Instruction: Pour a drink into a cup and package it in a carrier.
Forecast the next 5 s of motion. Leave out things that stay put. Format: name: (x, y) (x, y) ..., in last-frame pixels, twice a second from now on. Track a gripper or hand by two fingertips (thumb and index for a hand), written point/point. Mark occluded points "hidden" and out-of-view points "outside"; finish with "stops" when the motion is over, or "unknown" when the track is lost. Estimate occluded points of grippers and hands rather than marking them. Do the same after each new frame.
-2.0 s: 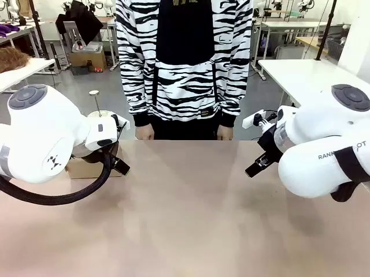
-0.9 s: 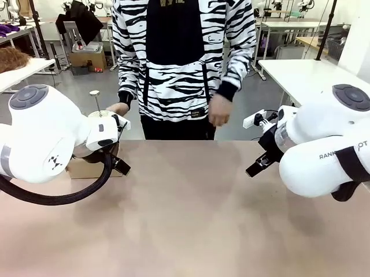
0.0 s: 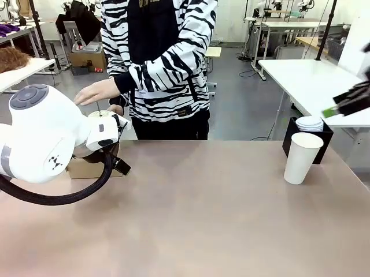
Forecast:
glass French press: (105, 134) (105, 134) (105, 134) (105, 134) (105, 134) (113, 132) (136, 115) (159, 92) (157, 84) (153, 92) (154, 92)
white paper cup: (302, 158) (302, 158) (302, 158) (302, 158) (302, 158) (302, 158) (301, 158) (300, 157) (299, 155) (299, 155) (296, 151)
hand on the left: (108, 110)/(112, 118) (108, 110)/(112, 118) (108, 110)/(112, 118) (109, 111)/(112, 118) outside outside outside (154, 63)/(151, 74) (147, 60)/(145, 70) (142, 67)/(141, 77) (144, 67)/(142, 77)
hand on the right: (87, 102)/(75, 103) (88, 103)/(74, 103) (90, 106)/(75, 104) (92, 113)/(80, 110) (96, 117)/(84, 114) (103, 114)/(91, 112) (128, 98)/(118, 95) (154, 70)/(144, 68) (154, 59)/(145, 56) (152, 65)/(142, 63) (156, 65)/(145, 63)
robot's right gripper: (335, 102)/(324, 113) (347, 108)/(341, 120) (347, 108)/(341, 119) (354, 126)/(350, 140) (331, 147)/(328, 161) (335, 143)/(331, 157) (316, 153)/(311, 165) (307, 151)/(300, 160) (300, 147)/(292, 156) (296, 148)/(289, 155) (296, 148)/(290, 154)

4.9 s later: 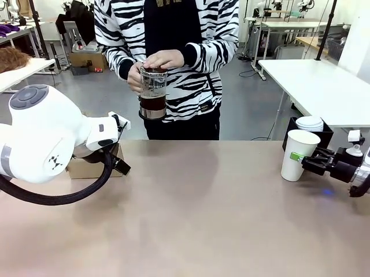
glass French press: (153, 93) (158, 86) (167, 86) (178, 89) (190, 92) (197, 95) (200, 98) (201, 97) (202, 98) (201, 99) (185, 102)
white paper cup: (299, 155) (283, 135) (266, 126) (248, 125) (230, 124) (223, 124) stops
hand on the left: (142, 68)/(141, 78) (150, 61)/(146, 71) (161, 61)/(157, 71) (174, 65)/(170, 75) (187, 70)/(183, 80) (199, 72)/(194, 82) (208, 73)/(202, 82) (214, 73)/(207, 81) (214, 73)/(207, 81) (202, 77)/(198, 86) (176, 82)/(174, 92)
hand on the right: (154, 66)/(143, 64) (163, 61)/(153, 57) (175, 58)/(168, 58) (188, 57)/(186, 63) (202, 56)/(204, 69) (207, 58)/(214, 74) (208, 62)/(217, 78) (210, 63)/(219, 79) (210, 63)/(220, 80) (203, 63)/(212, 77) (184, 68)/(183, 77)
robot's right gripper: (296, 148)/(290, 154) (296, 136)/(288, 142) (245, 113)/(235, 119) (224, 118)/(214, 122) stops

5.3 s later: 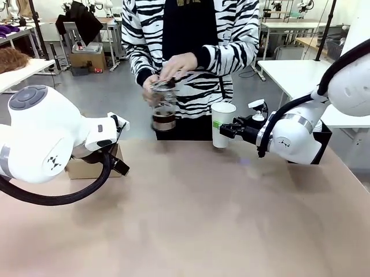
glass French press: (164, 106) (116, 124) (106, 131) (103, 133) stops
white plastic lid: (309, 121) (309, 121) (309, 121) (309, 121) (309, 121) hidden (306, 81) (257, 96) (223, 106) stops
hand on the left: (158, 83)/(154, 92) (118, 103)/(117, 111) (105, 108)/(108, 115) (126, 126)/(125, 132) (160, 137)/(156, 142) (186, 133)/(188, 137) (203, 135)/(208, 142) (212, 140)/(216, 147) (216, 141)/(218, 147) (217, 141)/(217, 147) (190, 137)/(187, 142)
hand on the right: (168, 74)/(160, 80) (120, 99)/(109, 101) (146, 100)/(143, 107) outside (274, 110)/(286, 111) (290, 113)/(302, 117) (296, 96)/(313, 98) (249, 92)/(256, 98) (214, 100)/(217, 110) (211, 103)/(215, 112) (228, 109)/(236, 115)

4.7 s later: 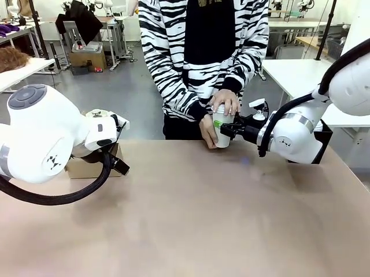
glass French press: (103, 133) (103, 133) (103, 133) (116, 128) (128, 123) (162, 114) (230, 98) (279, 84) (292, 73) (291, 62) (303, 60)
hand on the left: (217, 141)/(217, 148) (172, 133)/(167, 138) (129, 130)/(125, 134) (131, 118)/(130, 123) (133, 105)/(135, 111) (159, 94)/(162, 100) (223, 84)/(223, 91) (271, 74)/(270, 81) (285, 63)/(285, 70) (284, 51)/(284, 58) (300, 51)/(297, 57)
hand on the right: (210, 104)/(214, 112) (240, 113)/(250, 117) outside outside outside (212, 107)/(216, 110) outside outside outside outside outside
robot's right gripper: (224, 118)/(214, 123) (224, 119)/(214, 123) (224, 119)/(214, 123) (224, 119)/(214, 123) (224, 119)/(214, 123) (228, 124)/(218, 129) stops

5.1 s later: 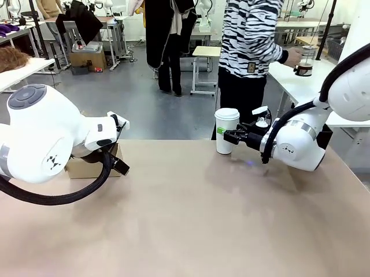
glass French press: (306, 61) (320, 68) hidden hidden (319, 69) stops
white paper cup: (226, 132) (225, 129) (224, 100) (238, 74) (255, 48) (259, 44) stops
white plastic lid: (227, 114) (227, 111) (226, 79) (241, 45) (259, 11) (263, 6) stops
hand on the left: (304, 51)/(301, 57) (317, 58)/(315, 64) outside outside (237, 83)/(234, 84) (224, 83)/(221, 84) (208, 82)/(205, 84) (193, 82)/(189, 85) (180, 84)/(177, 87) (167, 86)/(164, 88) (157, 88)/(154, 90)
robot's left gripper: (127, 173)/(107, 160) (127, 173)/(107, 160) (127, 173)/(107, 160) (127, 173)/(107, 160) (127, 173)/(107, 160) (127, 173)/(107, 160) (127, 173)/(107, 160) (124, 163)/(103, 151) (108, 118)/(79, 111) (91, 114)/(63, 111) (86, 122)/(82, 122)
robot's right gripper: (227, 125)/(218, 130) (227, 123)/(217, 128) (225, 92)/(214, 96) (242, 58)/(231, 64) (253, 37)/(247, 43) (256, 35)/(251, 40) stops

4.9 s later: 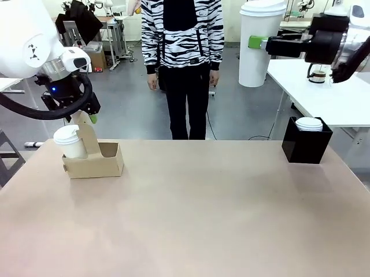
white paper cup: (259, 46) (259, 46) (259, 46) (259, 46) (259, 46) (259, 46) (259, 46) (251, 54) (239, 69) (226, 84) (214, 95)
white plastic lid: (263, 8) (263, 8) (263, 8) (263, 8) (263, 8) (263, 8) (263, 8) (255, 18) (241, 35) (227, 51) (214, 64)
brown cardboard cup carrier: (93, 157) (93, 157) (93, 157) (96, 156) (119, 140) (153, 159) (164, 175) (169, 180) stops
white lidded paper cup: (74, 148) (74, 148) (74, 148) (76, 146) (98, 129) (134, 149) (147, 166) (153, 172) stops
hand on the left: (156, 88)/(154, 90) (158, 90)/(155, 92) (160, 92)/(156, 94) (157, 95)/(154, 97) (146, 108)/(143, 111) outside (156, 119)/(153, 122) (154, 123)/(150, 126) (150, 131)/(146, 134) (146, 138)/(142, 142) (152, 141)/(147, 144)
hand on the right: (210, 83)/(213, 86) (212, 91)/(215, 93) (213, 98)/(216, 100) (212, 102)/(215, 104) (202, 104)/(206, 107) (207, 103)/(210, 106) (218, 119)/(221, 122) (222, 128)/(226, 131) (222, 132)/(226, 135) (221, 135)/(227, 138) (221, 135)/(227, 136)
robot's left gripper: (91, 121)/(75, 120) (90, 120)/(79, 119) (85, 122)/(85, 122) (88, 120)/(87, 120) (110, 100)/(109, 100) (151, 120)/(151, 120) (172, 148)/(172, 148) (173, 148)/(173, 148) (185, 146)/(162, 145) (188, 131)/(157, 130) (132, 132)/(109, 119)
robot's right gripper: (255, 36)/(249, 41) (255, 36)/(249, 41) (255, 36)/(249, 41) (255, 36)/(249, 41) (255, 36)/(249, 41) (255, 36)/(249, 41) (255, 36)/(249, 41) (255, 36)/(249, 41) (255, 36)/(249, 41) (227, 71)/(225, 76) (198, 93)/(202, 102)

